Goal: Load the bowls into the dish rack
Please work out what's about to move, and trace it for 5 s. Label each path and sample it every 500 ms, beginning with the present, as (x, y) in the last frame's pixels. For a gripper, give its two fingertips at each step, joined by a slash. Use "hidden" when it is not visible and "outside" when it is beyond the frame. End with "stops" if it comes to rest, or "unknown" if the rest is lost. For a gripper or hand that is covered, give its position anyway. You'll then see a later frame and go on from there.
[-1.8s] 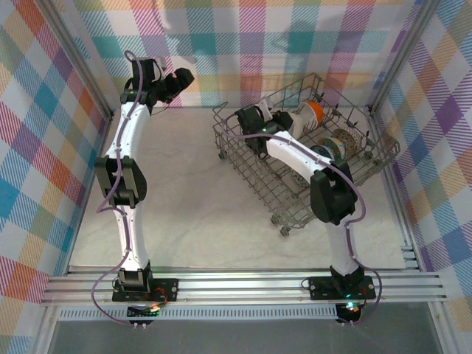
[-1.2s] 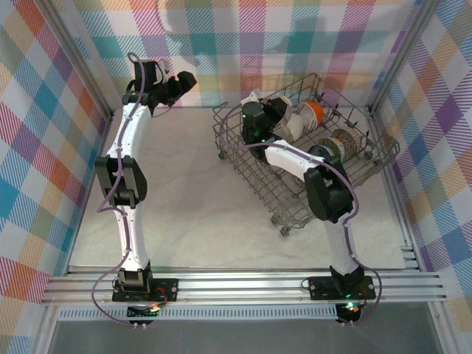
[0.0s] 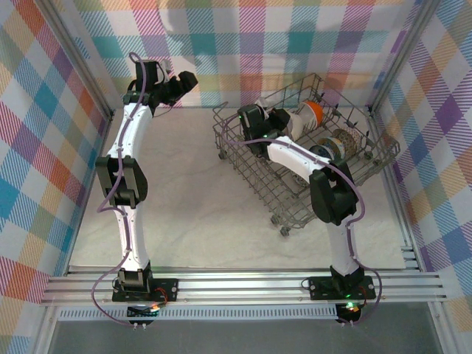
robot's right gripper: (288, 114)/(288, 113) (286, 113)/(287, 112) (288, 116)/(289, 116) (290, 118)/(290, 117) (287, 115)/(288, 114) (285, 115)/(285, 114) (283, 115)/(284, 114) (282, 115)/(283, 114) (282, 115)/(283, 114) (281, 116)/(282, 114) (278, 117)/(280, 114)

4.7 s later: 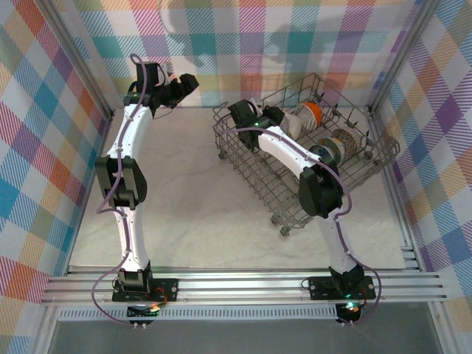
robot's left gripper: (186, 95)/(198, 84) (186, 95)/(198, 84) (186, 95)/(198, 84) (186, 95)/(198, 84) (186, 95)/(198, 85) (188, 95)/(200, 85) (189, 96)/(201, 85) (189, 96)/(201, 85) (189, 96)/(201, 85) (192, 99)/(204, 88) (199, 129)/(213, 119)
robot's right gripper: (280, 116)/(281, 114) (277, 118)/(279, 115) (276, 122)/(278, 119) (277, 120)/(278, 118) (278, 116)/(278, 115) (283, 107)/(284, 105) (290, 116)/(291, 115) (297, 123)/(298, 122) (299, 128)/(300, 127) stops

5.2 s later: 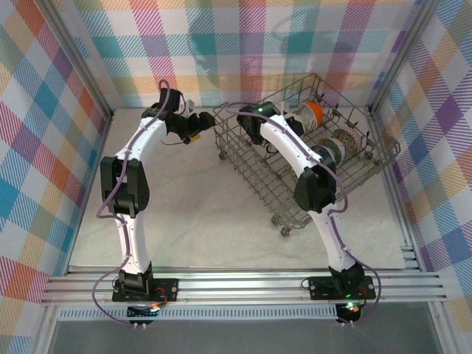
robot's left gripper: (201, 136)/(215, 127) (202, 140)/(216, 131) (201, 144)/(216, 134) (198, 138)/(214, 128) (196, 135)/(212, 125) (195, 134)/(211, 125) (195, 134)/(211, 124) stops
robot's right gripper: (301, 130)/(302, 129) (298, 132)/(299, 131) (296, 132)/(297, 131) (291, 131)/(293, 130) (287, 131)/(288, 130) (285, 132)/(287, 131) (283, 132)/(286, 130) (279, 134)/(284, 131) (271, 141)/(280, 134) (260, 148)/(276, 138) (258, 138)/(279, 125)

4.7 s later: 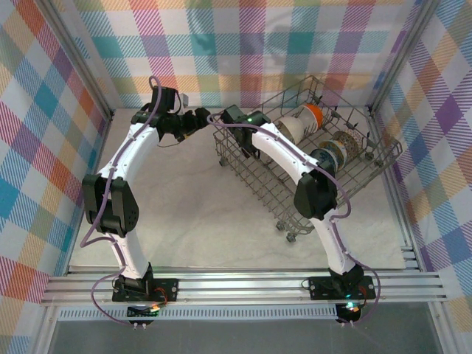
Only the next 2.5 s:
grey wire dish rack: (305, 155) (305, 155) (306, 154) (298, 160) (272, 177) (260, 170)
lavender bowl: (267, 147) (267, 147) (267, 146) (263, 146) (248, 149) (240, 142)
white bowl: (291, 130) (291, 130) hidden (290, 134) (279, 149) (271, 142)
orange bowl: (310, 118) (310, 118) (310, 118) hidden (311, 150) (301, 145)
pink speckled bowl: hidden (307, 174) (307, 174) (294, 179) (257, 193) (247, 186)
blue patterned bowl: (323, 162) (323, 162) hidden (313, 171) (281, 194) (271, 187)
yellow and blue floral bowl: (333, 153) (333, 153) (333, 154) (325, 165) (298, 194) (286, 187)
brown patterned bowl: (348, 144) (348, 144) (348, 144) hidden (322, 195) (311, 189)
robot's left gripper: (194, 131)/(210, 121) (190, 129)/(209, 119) (225, 148)/(246, 142) (230, 135)/(233, 134) (202, 123)/(204, 122) (190, 117)/(199, 113)
robot's right gripper: (255, 148)/(274, 136) (263, 123)/(286, 110) (283, 112)/(312, 102) (315, 124)/(343, 121) (343, 128)/(371, 131) (363, 147)/(390, 158)

